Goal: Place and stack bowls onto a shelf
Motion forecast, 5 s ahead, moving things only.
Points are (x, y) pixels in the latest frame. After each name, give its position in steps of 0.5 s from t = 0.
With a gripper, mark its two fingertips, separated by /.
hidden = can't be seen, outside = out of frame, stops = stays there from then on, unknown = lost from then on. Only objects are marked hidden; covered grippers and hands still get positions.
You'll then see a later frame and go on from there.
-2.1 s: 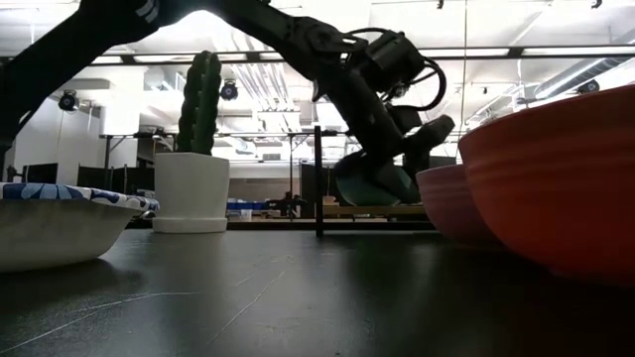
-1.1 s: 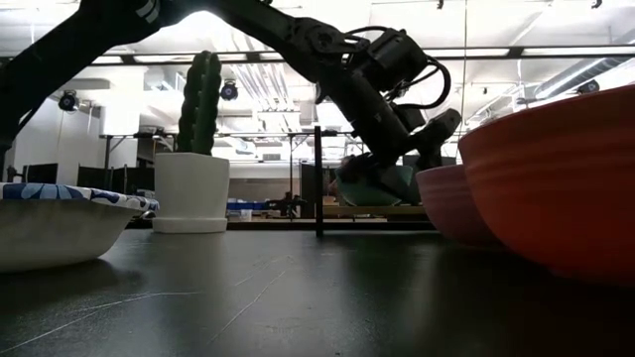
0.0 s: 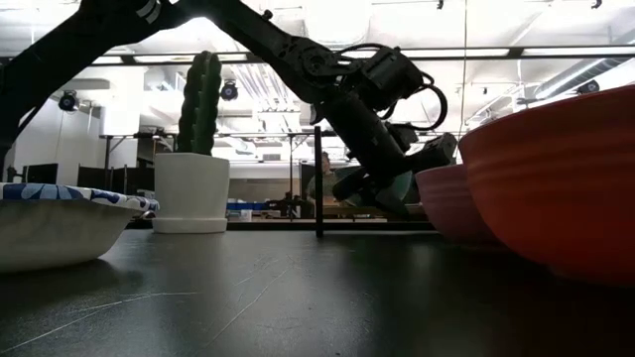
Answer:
blue-patterned paper bowl: hidden hidden hidden hidden (472, 125) (449, 126) (449, 145) (449, 165) (454, 176) stops
left gripper: (410, 217)/(438, 206) (414, 219)/(438, 209) (429, 211)/(435, 207) (436, 171)/(441, 167) (427, 124)/(431, 120) (408, 122)/(413, 119) (415, 136)/(420, 132) (418, 134)/(430, 128) (406, 87)/(417, 78) outside outside

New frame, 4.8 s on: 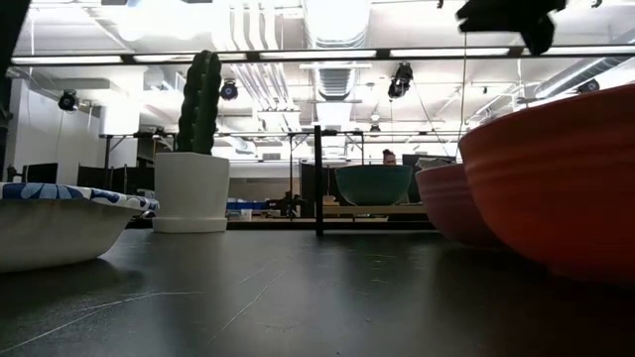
left gripper: outside outside outside outside outside outside outside (184, 97)/(199, 88) (140, 140)/(157, 135) (97, 183)/(116, 182) (99, 199)/(115, 198)
right gripper: (456, 15)/(459, 29) (430, 84)/(438, 92) (418, 141)/(426, 145) (418, 155)/(424, 158) (417, 160)/(424, 163) (416, 153)/(423, 156) (419, 126)/(425, 132) (427, 84)/(431, 93) (433, 66)/(437, 74) (439, 49)/(442, 55) (442, 42)/(444, 48)

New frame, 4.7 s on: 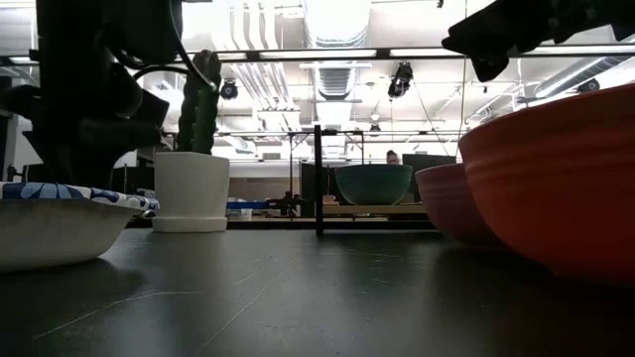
left gripper: (79, 200)/(99, 200) (111, 198)/(126, 197) (143, 195)/(153, 194) (187, 179)/(193, 176) (281, 111)/(291, 101) (365, 85)/(387, 65) (357, 130)/(378, 113) (322, 115)/(337, 99) (262, 81)/(271, 66) (216, 77)/(222, 64) (205, 91)/(212, 82)
right gripper: (442, 42)/(444, 48) (442, 42)/(444, 48) (442, 42)/(444, 48) (442, 42)/(444, 48) (448, 35)/(447, 43) (475, 20)/(460, 38) (470, 79)/(469, 93) (450, 99)/(453, 109) (439, 74)/(441, 111) (433, 123)/(449, 136) (435, 158)/(449, 156)

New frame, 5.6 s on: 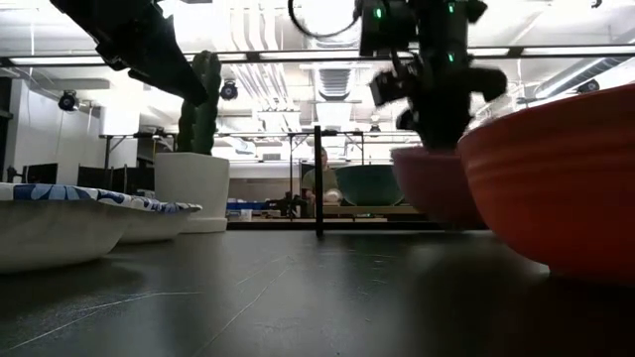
pink bowl: (468, 185) (416, 80) (380, 78) (387, 140) (382, 140) (375, 148) (373, 170) (372, 172) stops
left gripper: (198, 105)/(206, 98) (199, 105)/(207, 98) (200, 105)/(208, 98) (200, 105)/(208, 98) (201, 105)/(209, 98) (203, 106)/(211, 100) (203, 106)/(211, 100) (204, 105)/(212, 99) (204, 104)/(212, 98) (199, 110)/(208, 102) (141, 140)/(158, 127)
right gripper: (433, 175)/(442, 177) (400, 67)/(408, 69) (389, 75)/(396, 77) (393, 140)/(400, 141) (390, 139)/(397, 140) (384, 148)/(391, 149) (385, 161)/(392, 159) (384, 159)/(391, 157) (384, 158)/(391, 155) (385, 122)/(390, 124) (413, 58)/(417, 64)

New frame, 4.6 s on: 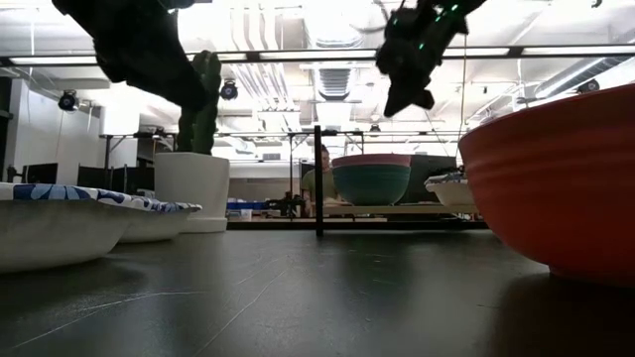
blue-patterned paper bowl: (129, 219) (129, 219) (129, 219) (129, 219) (134, 219) (190, 186) (359, 44) (390, 73) (421, 103) (451, 133) (453, 147)
left gripper: (197, 112)/(206, 103) (127, 147)/(146, 134) (124, 166)/(148, 159) (146, 190)/(170, 192) (157, 223)/(171, 234) (217, 169)/(225, 172) (361, 17)/(366, 23) (395, 52)/(400, 57) (429, 87)/(434, 92) (462, 122)/(468, 126) (466, 122)/(474, 103)
right gripper: (385, 114)/(390, 117) (420, 45)/(423, 50) (437, 15)/(440, 23) (443, 19)/(446, 27) (444, 23)/(447, 30) (459, 32)/(462, 39) (486, 20)/(490, 27) outside outside outside outside

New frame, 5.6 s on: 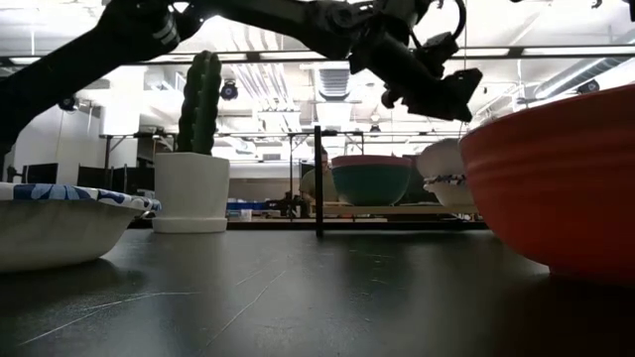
blue-patterned paper bowl: (455, 164) (455, 165) (455, 165) (455, 166) (456, 166) (459, 174) (461, 181) stops
left gripper: (469, 121)/(480, 75) (417, 61)/(426, 58) outside outside outside outside outside (196, 48)/(203, 42) (195, 54)/(202, 47) (192, 64)/(199, 57) (190, 72)/(197, 64)
right gripper: outside (497, 20)/(502, 29) (473, 70)/(478, 77) (448, 121)/(454, 126) (433, 145)/(438, 149) (434, 148)/(439, 152) (434, 131)/(439, 136) (431, 87)/(436, 93) (419, 76)/(425, 82) (403, 85)/(409, 91) (389, 92)/(396, 97)

